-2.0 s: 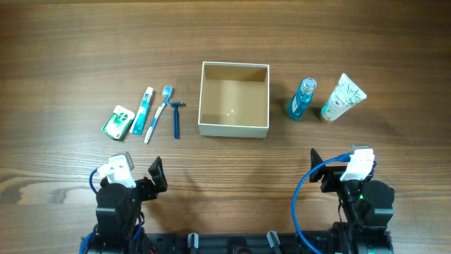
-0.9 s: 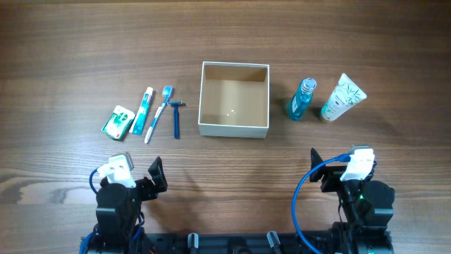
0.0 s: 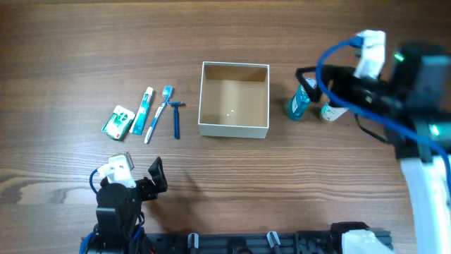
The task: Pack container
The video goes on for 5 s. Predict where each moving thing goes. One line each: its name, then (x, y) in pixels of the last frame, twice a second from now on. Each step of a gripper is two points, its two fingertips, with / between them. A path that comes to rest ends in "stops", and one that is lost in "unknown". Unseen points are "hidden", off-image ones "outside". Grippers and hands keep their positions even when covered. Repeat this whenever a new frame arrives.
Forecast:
blue mouthwash bottle: (301, 100) (301, 100) (296, 97) (253, 86) (256, 83) (257, 82) (257, 82) (257, 82) hidden (257, 82) (257, 82)
white leaf-print tube: (342, 99) (342, 99) (342, 99) (342, 99) hidden (342, 99) (324, 99) (259, 97) (252, 96) (249, 93) (249, 93)
robot's left gripper: (125, 167)/(159, 160) (125, 167)/(159, 160) (125, 167)/(159, 160) (125, 167)/(159, 160) (125, 167)/(159, 160) (125, 167)/(159, 160) (125, 167)/(159, 160) (125, 167)/(159, 160) (125, 166)/(159, 160) (125, 165)/(159, 159) (121, 129)/(158, 123)
robot's right gripper: (299, 75)/(331, 77) (290, 92)/(324, 98) (306, 88)/(317, 90) (251, 91)/(262, 91) (245, 93)/(280, 89) (334, 78)/(374, 84) (335, 93)/(336, 94) (260, 96)/(262, 96) (251, 95)/(282, 90) (374, 77)/(411, 103) (359, 77)/(395, 100)

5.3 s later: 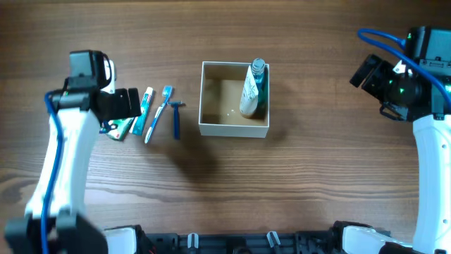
green soap packet: (118, 123) (119, 123) (122, 123) (124, 121) (126, 118) (201, 93) (219, 98) (218, 100) stops
teal toothpaste tube: (142, 111) (142, 111) (143, 111) (143, 111) (143, 111) (143, 111) hidden hidden (142, 116) (192, 81) (208, 86)
robot's left gripper: (95, 107)/(133, 105) (96, 113)/(122, 120) (98, 109)/(128, 118) (106, 116)/(133, 128) (115, 121)/(129, 122) (207, 87)/(222, 89) (202, 89)/(227, 88) (125, 104)/(152, 99) (139, 109)/(145, 109) (203, 72)/(206, 73) (180, 78)/(208, 80)

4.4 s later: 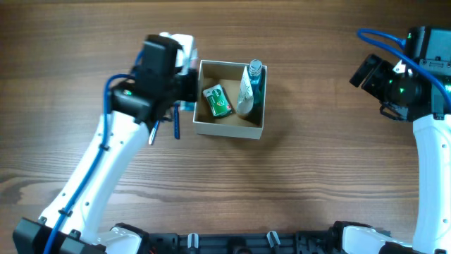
teal toothpaste tube: (190, 80) (206, 85) (222, 90) stops
blue and white toothbrush: (160, 114) (160, 114) (160, 114) (160, 107) (187, 88) (219, 96) (221, 97) stops
blue razor: (176, 119) (176, 119) (176, 119) (176, 119) (176, 119) (175, 118) (172, 118) (170, 118) (204, 96) (214, 100) (215, 101)
robot's left gripper: (184, 76)/(188, 77) (199, 83)/(225, 86) (139, 105)/(164, 109) (154, 111)/(155, 111) (201, 72)/(201, 72) (196, 74)/(220, 78) (160, 121)/(179, 120) (171, 123)/(171, 123) (212, 80)/(215, 80) (173, 73)/(215, 80) (117, 116)/(157, 115)

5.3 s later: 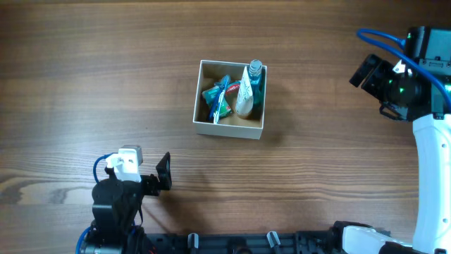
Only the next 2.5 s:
robot's right gripper: (358, 77)/(393, 100) (358, 77)/(393, 100) (342, 94)/(384, 94) (310, 151)/(346, 143) stops

